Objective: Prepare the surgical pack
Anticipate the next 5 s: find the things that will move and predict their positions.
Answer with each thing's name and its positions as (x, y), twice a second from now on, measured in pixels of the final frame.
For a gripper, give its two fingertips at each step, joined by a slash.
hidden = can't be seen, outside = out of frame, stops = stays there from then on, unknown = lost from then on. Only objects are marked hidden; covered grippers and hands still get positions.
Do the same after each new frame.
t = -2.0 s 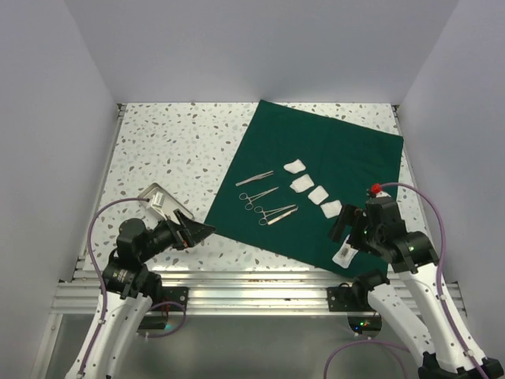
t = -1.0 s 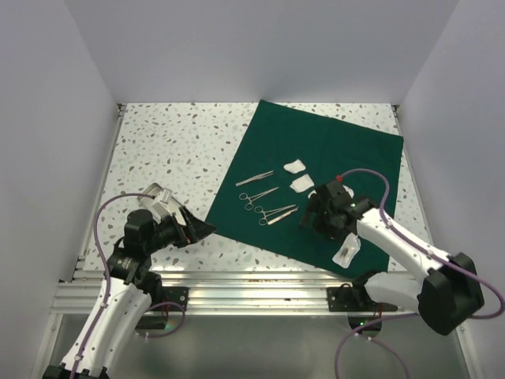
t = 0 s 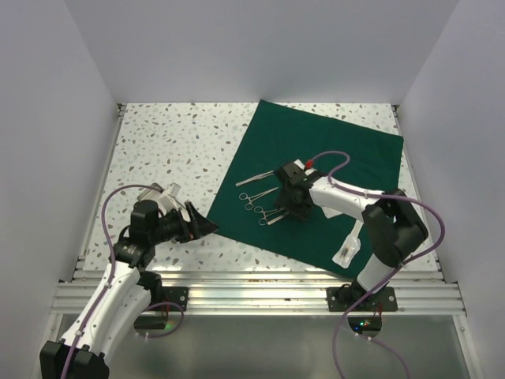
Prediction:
scalpel handle: (282, 216) (282, 216) (289, 218) (267, 220) (255, 218) (249, 215) (203, 212) (167, 210) stops
robot's left gripper: (205, 230)/(218, 226) (206, 231)/(219, 228) (208, 227)/(220, 225) (229, 221)/(239, 223) (249, 226)/(259, 228) (253, 218)/(253, 218) (177, 203)/(177, 203) (171, 210)/(173, 208) (165, 213)/(180, 200) (165, 200)/(182, 188) (170, 199)/(186, 189)
robot's right gripper: (280, 208)/(295, 216) (284, 211)/(294, 217) (294, 211)/(294, 211) (266, 213)/(266, 213) (254, 211)/(254, 211) (252, 203)/(273, 204) (272, 192)/(298, 194) (265, 189)/(288, 193) (256, 170)/(274, 178) (254, 168)/(266, 175) (258, 173)/(264, 176)

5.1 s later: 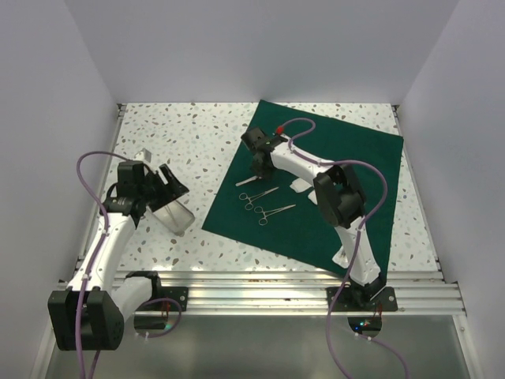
steel tweezers: (255, 178) (255, 179) (250, 197) (242, 193) (229, 195) (183, 208) (173, 212) stops
robot's left gripper: (171, 199)/(187, 189) (203, 196)/(218, 192) (229, 195)/(240, 193) (246, 207)/(253, 205) (236, 202)/(236, 202) (177, 212)/(177, 212) (172, 223)/(180, 216) (170, 212)/(185, 202) (181, 205)/(195, 199) stops
robot's right gripper: (259, 173)/(264, 176) (256, 172)/(256, 172) (248, 186)/(248, 186) (241, 182)/(241, 182) (239, 167)/(255, 172) (270, 183)/(294, 188) (273, 192)/(297, 196) (272, 203)/(289, 212) (270, 199)/(280, 206) (275, 205)/(283, 211) (278, 208)/(280, 210)

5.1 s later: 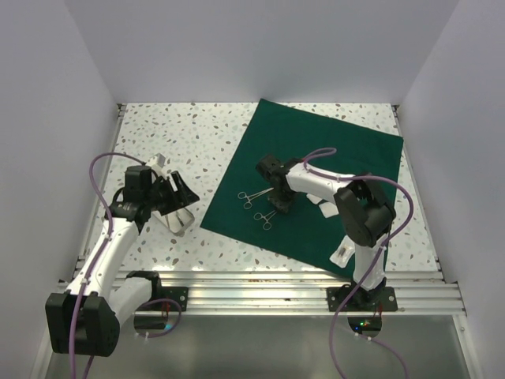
robot's left gripper: (183, 204)/(198, 198) (207, 200)/(221, 196) (203, 200)/(220, 195) (201, 202)/(218, 196) (202, 203)/(219, 198) (204, 203)/(221, 198) (215, 204)/(230, 201) (240, 207)/(252, 206) (256, 209)/(263, 209) (262, 207)/(268, 207) (271, 206)/(271, 206)
robot's right gripper: (279, 209)/(279, 209) (278, 201)/(278, 201) (262, 201)/(278, 206) (266, 207)/(276, 211) (275, 201)/(283, 203) (275, 199)/(277, 200) (276, 199)/(277, 200) (270, 195)/(270, 195) (269, 195)/(270, 195) (267, 196)/(267, 196) (269, 193)/(273, 194)

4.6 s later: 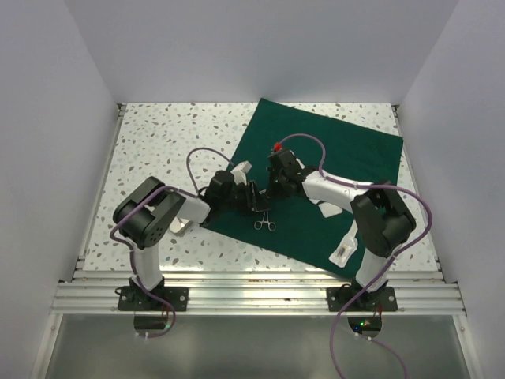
ring-handled forceps: (265, 215) (264, 209) (233, 210) (200, 211) (174, 212) stops
robot's left gripper: (265, 207)/(271, 207) (268, 203)/(269, 203) (187, 179)/(187, 179) (171, 202)/(171, 202) (169, 210)/(175, 205) (161, 203)/(172, 194) (175, 199)/(189, 191) (174, 194)/(190, 185) (181, 192)/(198, 184) (216, 190)/(229, 186) (235, 192)/(245, 189)
robot's right gripper: (267, 196)/(267, 196) (273, 185)/(285, 187) (285, 171)/(304, 172) (284, 182)/(303, 182) (276, 189)/(293, 192) (256, 178)/(270, 184) (261, 183)/(271, 188) (266, 185)/(273, 189) (269, 186)/(269, 186) (266, 185)/(266, 185) (261, 182)/(261, 182)

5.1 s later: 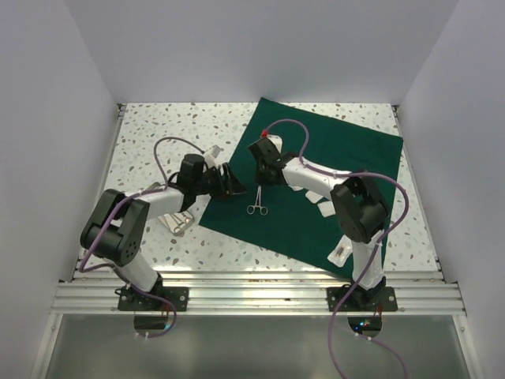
steel tweezers: (174, 212) (174, 212) (174, 212) (174, 212) (174, 212) hidden hidden hidden hidden (174, 213) (164, 215)
ring-handled forceps: (175, 214) (175, 214) (175, 214) (175, 214) (175, 214) (175, 214) (175, 214) (175, 214) (175, 214) (175, 214) (163, 221)
ring-handled forceps: (258, 200) (255, 198) (254, 199) (253, 199) (253, 199) (255, 200) (256, 200) (251, 200) (231, 195) (176, 201) (170, 211)
robot's left gripper: (237, 193)/(247, 190) (251, 197)/(260, 196) (229, 182)/(241, 179) (212, 197)/(227, 193) (210, 202)/(225, 198) (220, 203)/(234, 199) (238, 203)/(250, 200) (250, 201)/(256, 198) (233, 191)/(233, 191) (179, 200)/(179, 200) (177, 207)/(177, 207)
robot's right gripper: (261, 181)/(261, 181) (259, 180)/(259, 180) (244, 178)/(256, 177) (244, 190)/(252, 187) (243, 188)/(250, 185) (249, 185)/(249, 185) (251, 183)/(251, 183) (245, 185)/(245, 185) (252, 175)/(269, 173) (275, 186)/(292, 184) (285, 188)/(303, 186)

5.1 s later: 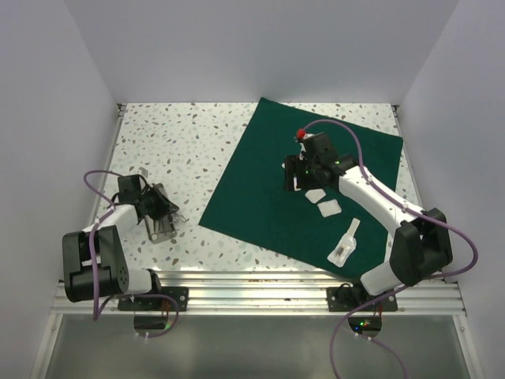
scalpel handle: (154, 220) (154, 220) (157, 219) (163, 217) stops
steel tweezers: (162, 216) (162, 215) (164, 215) (172, 212) stops
ring-handled forceps: (161, 222) (161, 221) (164, 220) (172, 218) stops
metal tray: (159, 213) (159, 213) (161, 213) (168, 210) stops
white gauze pad: (330, 208) (330, 208) (330, 208) (330, 208) (330, 208) (330, 208) (330, 208) (330, 208) (330, 208) (329, 206) (319, 192)
robot's left gripper: (177, 208)/(177, 208) (155, 197)/(155, 196) (171, 210)/(171, 210) (172, 209)/(178, 205) (164, 204)/(174, 197) (169, 203)/(177, 197) (187, 199)/(192, 195) (200, 197)/(205, 194) (201, 197)/(207, 194) stops
robot's right gripper: (285, 188)/(303, 186) (283, 189)/(302, 187) (283, 193)/(301, 191) (282, 194)/(299, 192) (287, 191)/(305, 190) (312, 190)/(328, 195) (334, 198)/(344, 204) (334, 209)/(340, 214) (333, 208)/(340, 213) (338, 208)/(338, 208) (326, 186)/(326, 186)

